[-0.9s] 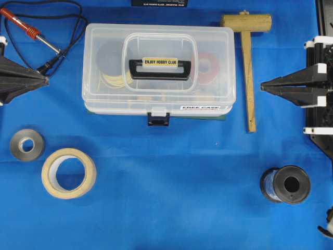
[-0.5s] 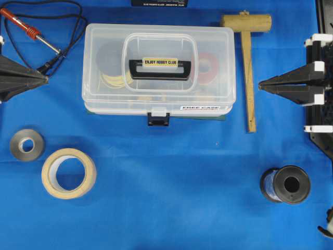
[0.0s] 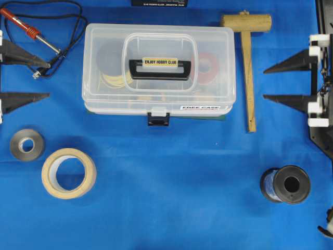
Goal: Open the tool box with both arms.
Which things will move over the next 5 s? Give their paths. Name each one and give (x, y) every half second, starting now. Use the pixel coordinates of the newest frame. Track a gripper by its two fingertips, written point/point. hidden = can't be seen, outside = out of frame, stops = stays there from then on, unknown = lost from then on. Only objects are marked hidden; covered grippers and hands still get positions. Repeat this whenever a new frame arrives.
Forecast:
clear plastic tool box lid: (159, 66) (159, 66) (159, 65) (159, 65) (159, 64) (159, 58) (159, 52) (159, 39) (159, 22) (159, 5) (160, 0)
robot's left gripper: (43, 63)/(42, 100) (51, 52)/(56, 89) (73, 54)/(78, 90) (81, 56)/(86, 92) (78, 50)/(83, 87) (71, 37)/(79, 75) (67, 25)/(78, 61) (61, 0)/(76, 34) outside/(80, 13) outside outside
robot's right gripper: (267, 101)/(269, 67) (257, 89)/(264, 55) (237, 89)/(245, 56) (231, 87)/(238, 54) (231, 84)/(239, 50) (238, 77)/(246, 41) (239, 69)/(249, 34) (240, 42)/(255, 9) (240, 23)/outside (237, 6)/outside outside

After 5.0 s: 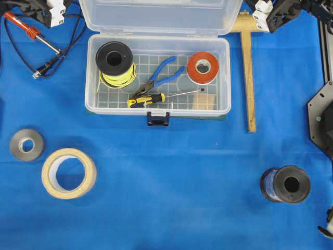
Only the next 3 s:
robot's left gripper: outside outside outside outside (73, 24)/(83, 60) (62, 50)/(66, 91) (42, 55)/(43, 95)
robot's right gripper: outside outside outside outside (220, 72)/(229, 37) (228, 103)/(231, 65) (268, 104)/(270, 66)

